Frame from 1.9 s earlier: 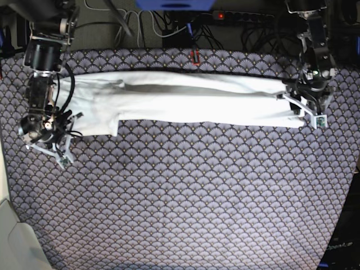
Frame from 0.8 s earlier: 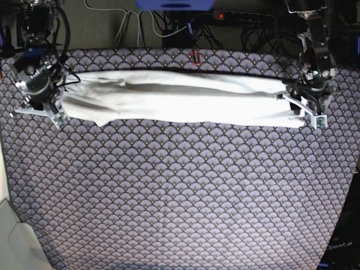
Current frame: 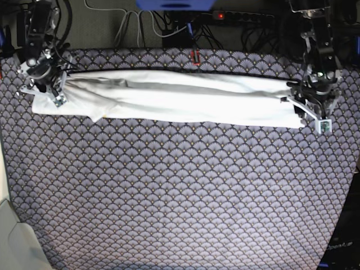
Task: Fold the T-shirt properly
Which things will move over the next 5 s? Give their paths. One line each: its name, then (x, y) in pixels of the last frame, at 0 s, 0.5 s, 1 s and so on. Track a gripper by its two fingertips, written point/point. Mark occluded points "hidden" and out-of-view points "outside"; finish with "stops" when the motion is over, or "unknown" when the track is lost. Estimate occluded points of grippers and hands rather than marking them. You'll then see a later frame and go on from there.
white T-shirt: (168, 98) (168, 98) (168, 99) (169, 102) (164, 104) (152, 101) (140, 99) stops
robot's left gripper: (312, 114)/(298, 115) (316, 114)/(296, 116) (307, 104)/(288, 108) (295, 108)/(293, 109) (234, 126)/(231, 126) (173, 109)/(170, 108) (159, 108)/(150, 105) (169, 118)/(160, 114) (228, 122)/(213, 120) (161, 110)/(147, 105) (155, 109)/(141, 104)

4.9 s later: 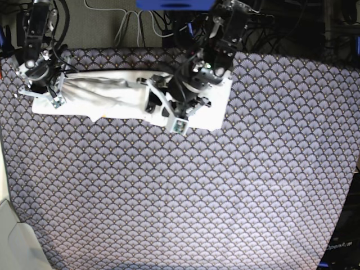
white T-shirt: (138, 98) (138, 98) (138, 98) (134, 98) (129, 98) stops
robot's left gripper: (159, 112)/(145, 108) (154, 106)/(143, 102) (149, 105)/(148, 104) (128, 102)/(127, 102) (106, 111)/(106, 111) (113, 104)/(112, 104) (111, 102)/(110, 101) (112, 102)/(111, 102) (118, 108)/(100, 95) (111, 128)/(90, 117) (169, 136)/(169, 136)

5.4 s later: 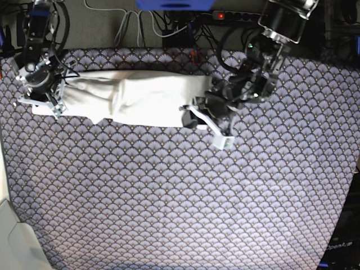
white T-shirt: (128, 98) (128, 98) (128, 98) (128, 98) (128, 98) (128, 98) (134, 99) (140, 100) (146, 101) (161, 102) (167, 101)
robot's left gripper: (182, 125)/(182, 125) (178, 125)/(178, 125) (180, 125)/(180, 124) (181, 125)/(181, 125) (181, 124)/(181, 124) (181, 124)/(180, 124) (202, 137)/(202, 137) (235, 126)/(235, 126) (254, 118)/(254, 118) (259, 113)/(259, 113) (259, 109)/(259, 109)
robot's right gripper: (58, 93)/(51, 98) (36, 101)/(27, 106) (37, 103)/(22, 108) (52, 96)/(37, 99) (52, 97)/(39, 97) (51, 92)/(42, 93) (46, 92)/(45, 92) (50, 101)/(49, 101) (93, 104)/(91, 104) (151, 105)/(150, 107) (194, 96)/(193, 97)

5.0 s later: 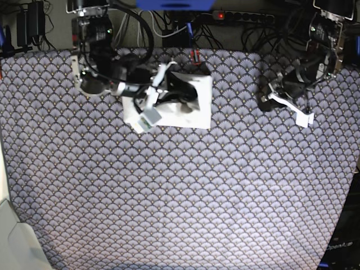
robot's left gripper: (259, 109)/(259, 109) (259, 109)/(259, 109) (258, 98)/(258, 98) (257, 97)/(257, 97) (253, 94)/(252, 94) (268, 94)/(268, 94) (267, 95)/(267, 95) (263, 89)/(263, 89) (244, 83)/(244, 83) (221, 86)/(221, 86) (215, 99)/(200, 99)
robot's right gripper: (194, 96)/(193, 97) (207, 100)/(203, 104) (205, 107)/(196, 118) (217, 92)/(210, 101) (202, 110)/(195, 116) (198, 109)/(192, 115) (222, 94)/(216, 100) (224, 92)/(218, 98) (194, 64)/(189, 75) (127, 64)/(120, 72) (114, 60)/(106, 67)

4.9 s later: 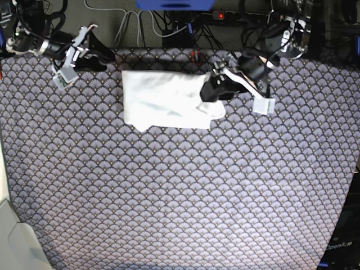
white T-shirt: (170, 100) (170, 100) (170, 100) (168, 101) (164, 103) (177, 116) (159, 126) (145, 128) (138, 131) (137, 131) (138, 134)
robot's left gripper: (216, 98)/(202, 98) (217, 110)/(202, 110) (219, 106)/(205, 108) (206, 105)/(192, 107) (193, 112)/(189, 112) (203, 136)/(199, 135) (173, 152)/(169, 150) (152, 159)/(149, 156) (138, 164)/(137, 160) (130, 158)/(130, 154) (133, 168)/(131, 160)
robot's right gripper: (114, 60)/(107, 67) (114, 60)/(106, 67) (114, 61)/(106, 68) (114, 61)/(106, 68) (113, 62)/(106, 69) (113, 62)/(106, 69) (113, 62)/(106, 69) (112, 62)/(105, 69) (112, 65)/(105, 72) stops

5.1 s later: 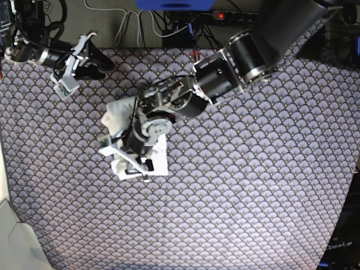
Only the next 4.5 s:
robot's left gripper: (130, 172)/(127, 158) (148, 208)/(128, 182) (208, 168)/(191, 158) (230, 118)/(230, 118) (237, 88)/(237, 88) (224, 121)/(224, 121) (169, 167)/(169, 167) (157, 172)/(157, 172) (155, 178)/(155, 177) (236, 155)/(236, 155)
robot's right gripper: (113, 67)/(105, 75) (113, 68)/(105, 75) (115, 83)/(107, 90) (99, 110)/(91, 116) (116, 107)/(108, 113) (107, 106)/(98, 112) (109, 85)/(100, 92) (112, 60)/(103, 67) (107, 56)/(98, 63) (73, 54)/(63, 59)

